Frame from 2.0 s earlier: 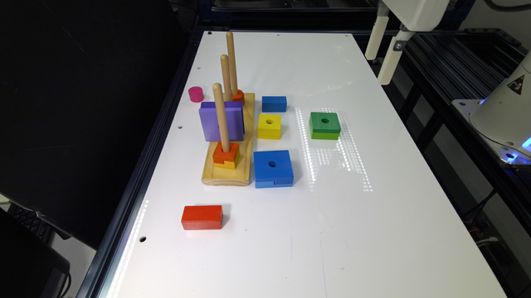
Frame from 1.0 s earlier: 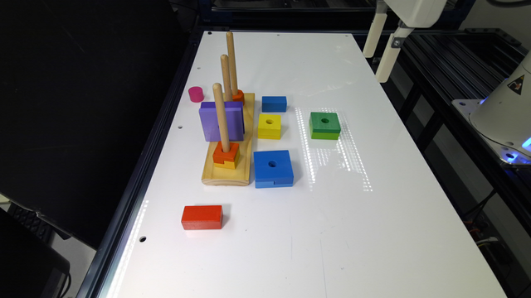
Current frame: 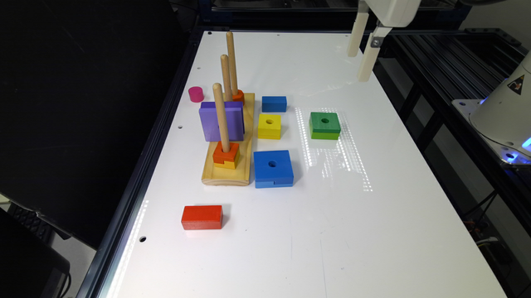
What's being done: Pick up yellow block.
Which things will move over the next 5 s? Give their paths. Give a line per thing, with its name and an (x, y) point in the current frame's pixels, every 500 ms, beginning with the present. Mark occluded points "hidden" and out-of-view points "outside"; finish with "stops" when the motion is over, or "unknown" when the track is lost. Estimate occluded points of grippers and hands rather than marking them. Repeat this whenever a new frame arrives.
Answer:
gripper: (353, 60) (342, 61) (337, 60) (321, 62) (311, 62) (295, 63) (293, 64) (290, 73) (282, 73) (280, 82) (279, 92)

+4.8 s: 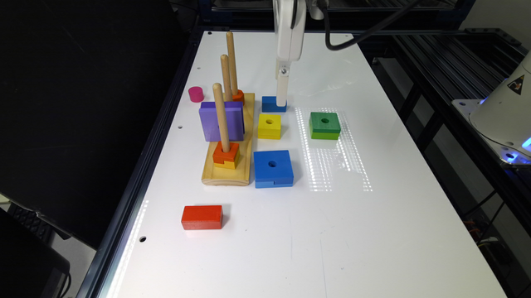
gripper: (280, 82) (278, 95) (279, 99) (279, 103) (278, 107) (269, 108) (269, 115) (270, 117) (270, 117) (269, 117) (267, 124)

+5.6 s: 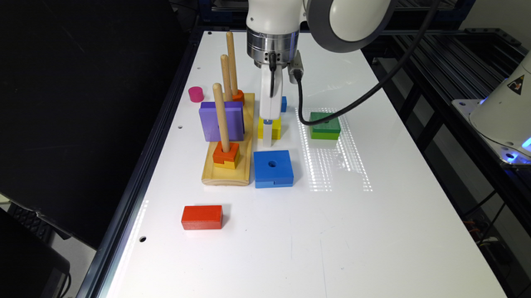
yellow block: (270, 127) (270, 127) (270, 127) (270, 127) (270, 124) (270, 119) (272, 110) (274, 100) (277, 85) (279, 68) (280, 57)
gripper: (268, 124) (268, 124) (268, 123) (268, 123) (268, 123) (267, 118) (269, 112) (270, 96) (270, 87) (273, 68) (276, 58)

